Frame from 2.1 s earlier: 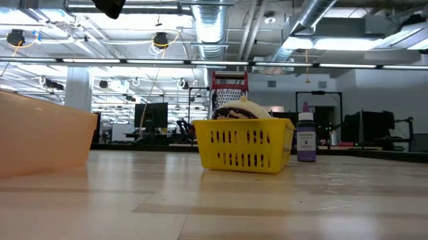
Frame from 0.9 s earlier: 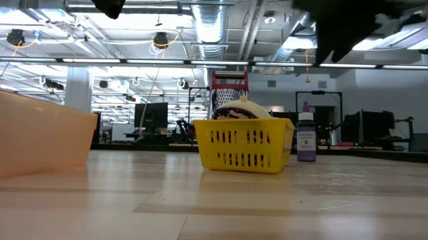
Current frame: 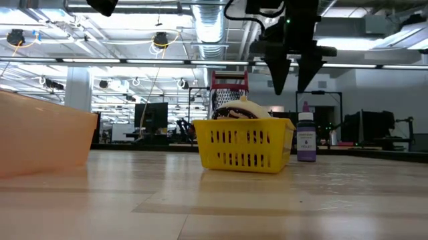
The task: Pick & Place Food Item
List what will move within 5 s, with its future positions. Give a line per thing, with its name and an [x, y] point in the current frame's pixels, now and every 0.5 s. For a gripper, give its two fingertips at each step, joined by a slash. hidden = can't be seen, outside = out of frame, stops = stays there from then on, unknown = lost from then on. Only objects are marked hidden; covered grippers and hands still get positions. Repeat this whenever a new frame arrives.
violet food coloring bottle: [306, 135] [306, 135] [306, 135] [306, 135] [306, 135] [311, 127] [402, 35] hidden hidden hidden hidden
robot's right gripper: [279, 95]/[299, 93] [290, 100]/[309, 99] [302, 120]/[320, 118] [292, 117]/[310, 117] [299, 122]/[309, 122] [303, 119]/[309, 119] [362, 8]/[368, 19] outside outside outside outside

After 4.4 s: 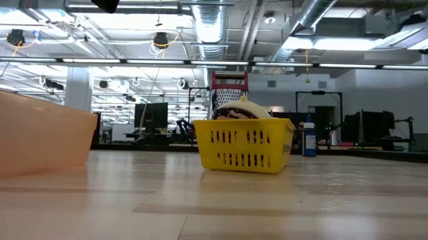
robot's right gripper: outside outside outside outside [356, 19]/[372, 27] [276, 80]/[289, 80] [285, 98]/[300, 99] [297, 117]/[312, 115] [299, 116]/[313, 114] [304, 128]/[318, 129] [301, 129]/[313, 130]

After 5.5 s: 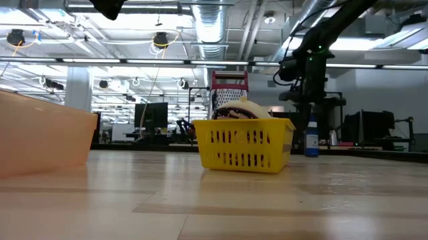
blue food coloring bottle: [312, 137] [333, 88] [399, 32] hidden hidden hidden hidden hidden hidden hidden hidden
robot's left gripper: outside outside outside outside outside outside outside outside outside [135, 1]/outside [149, 56]/[152, 41]
robot's right gripper: [305, 128]/[312, 129] [311, 83]/[318, 86] [414, 5]/[422, 15] outside outside outside outside outside outside [285, 44]/[296, 56] [277, 74]/[288, 78]

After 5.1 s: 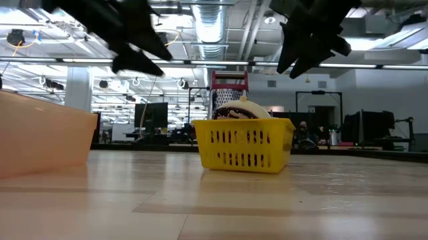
red food packet: hidden hidden hidden hidden hidden [222, 156] [215, 156] [213, 156] [214, 156] [221, 156] hidden
robot's left gripper: [161, 69]/[168, 55] [193, 110]/[204, 96] [187, 127]/[197, 118] [182, 129]/[183, 130] [187, 126]/[187, 125] [183, 128]/[183, 127] [167, 155]/[172, 152] [188, 149]/[199, 139] [183, 151]/[194, 144] [190, 158]/[199, 152] [203, 150]/[205, 149]
robot's right gripper: [278, 74]/[289, 78] [278, 87]/[288, 89] [286, 123]/[295, 122] [277, 131]/[283, 134] [274, 140]/[276, 140] [251, 158]/[251, 158] [237, 153]/[238, 153] [235, 151]/[235, 151] stops

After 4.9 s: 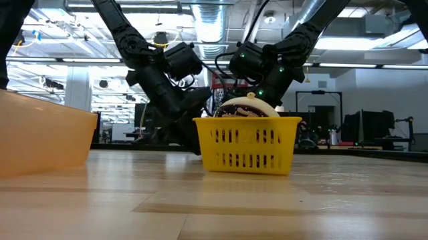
red food packet: hidden hidden [181, 123] [126, 80] [56, 58] [11, 69] [2, 88] hidden hidden hidden hidden
robot's left gripper: [200, 153]/[205, 149] [205, 141]/[205, 141] [176, 106]/[176, 106] [132, 62]/[132, 62] [62, 47]/[62, 47] outside outside outside [65, 8]/outside outside [104, 18]/[92, 6]
robot's right gripper: [232, 151]/[232, 151] [231, 151]/[231, 151] [234, 129]/[235, 130] [243, 105]/[243, 105] [244, 108]/[245, 108] [245, 107]/[246, 107] [245, 105]/[246, 105] [245, 102]/[246, 102] [253, 68]/[254, 68] [329, 15]/[329, 16] [338, 46]/[338, 46]

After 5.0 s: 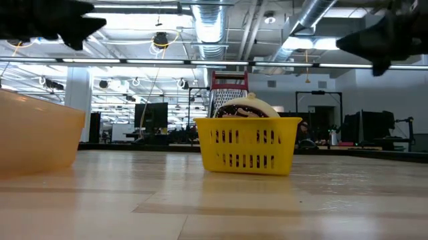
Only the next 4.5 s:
robot's left gripper: [104, 18]/[92, 6] [115, 44]/[107, 35] [113, 59]/[106, 52] [111, 43]/[105, 38] [121, 68]/[118, 63] [122, 88]/[120, 83] [122, 91]/[120, 87] stops
robot's right gripper: [338, 46]/[338, 46] [313, 71]/[313, 71] [336, 54]/[336, 55] [339, 56]/[339, 57] stops

